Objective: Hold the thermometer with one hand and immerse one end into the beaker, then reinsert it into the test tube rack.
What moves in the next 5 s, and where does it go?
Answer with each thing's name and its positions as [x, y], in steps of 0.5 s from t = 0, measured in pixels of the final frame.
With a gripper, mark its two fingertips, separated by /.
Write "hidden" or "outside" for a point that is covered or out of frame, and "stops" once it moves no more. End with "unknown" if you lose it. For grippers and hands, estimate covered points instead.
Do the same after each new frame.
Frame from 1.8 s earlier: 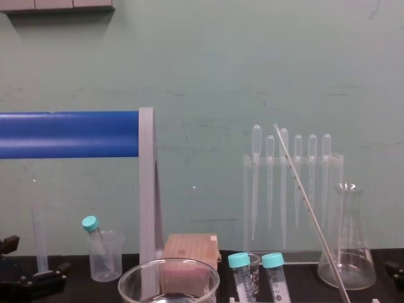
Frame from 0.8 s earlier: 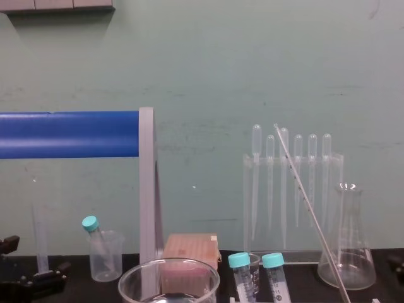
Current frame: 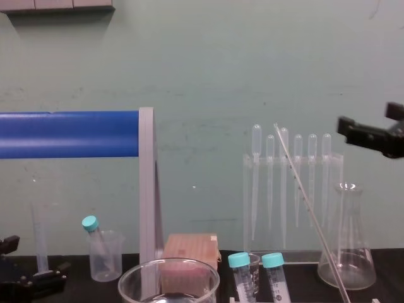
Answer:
glass thermometer: [319, 232] [319, 232] [319, 232] [319, 232] [319, 232] [319, 232] [319, 232] [319, 232] [319, 231] [319, 221] [299, 183]
right black gripper: [342, 125]/[389, 110] [282, 122]/[328, 110] [269, 152]/[313, 143] [266, 174]/[309, 167] [263, 181]/[306, 174] [263, 184]/[306, 178] [267, 184]/[302, 179] [273, 183]/[296, 180] [282, 182]/[289, 181] [283, 168]/[287, 167] [266, 123]/[271, 122]

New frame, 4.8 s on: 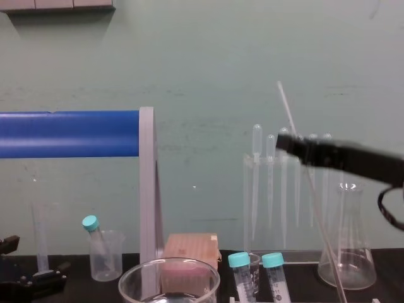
glass thermometer: [315, 200] [267, 149] [219, 99] [183, 87] [164, 136] [156, 161] [153, 175] [150, 189] stops
right black gripper: [280, 141]/[284, 140] [239, 87]/[244, 86] [199, 33]/[204, 32] [165, 16]/[171, 16] [141, 57]/[147, 57] [129, 86]/[135, 87] [124, 105]/[130, 106] [120, 123]/[126, 123] stops

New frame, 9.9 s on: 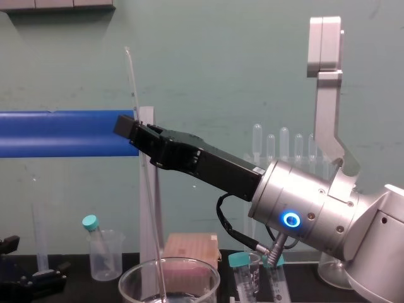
glass thermometer: [150, 189] [150, 189] [151, 184] [174, 155] [261, 127] [347, 98] [370, 142] [360, 171] [351, 191] [347, 205] [342, 218]
right black gripper: [119, 124]/[124, 124] [119, 124]/[124, 124] [121, 116]/[126, 117] [147, 78]/[153, 78] [238, 42]/[244, 43] [330, 7]/[335, 7] [353, 56]/[358, 56] [338, 94]/[343, 94] [324, 124]/[329, 124] [318, 141]/[323, 141] [312, 159]/[317, 158]

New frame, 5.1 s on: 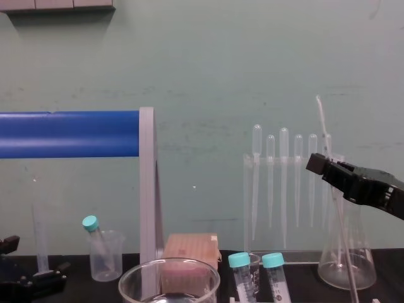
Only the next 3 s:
glass thermometer: [341, 220] [341, 222] [335, 223] [329, 226] [322, 230] stops
right black gripper: [311, 162]/[316, 162] [311, 163]/[316, 163] [305, 162]/[323, 163] [309, 160]/[335, 159] [312, 158]/[348, 155] [333, 188]/[370, 181] [364, 240]/[398, 226]

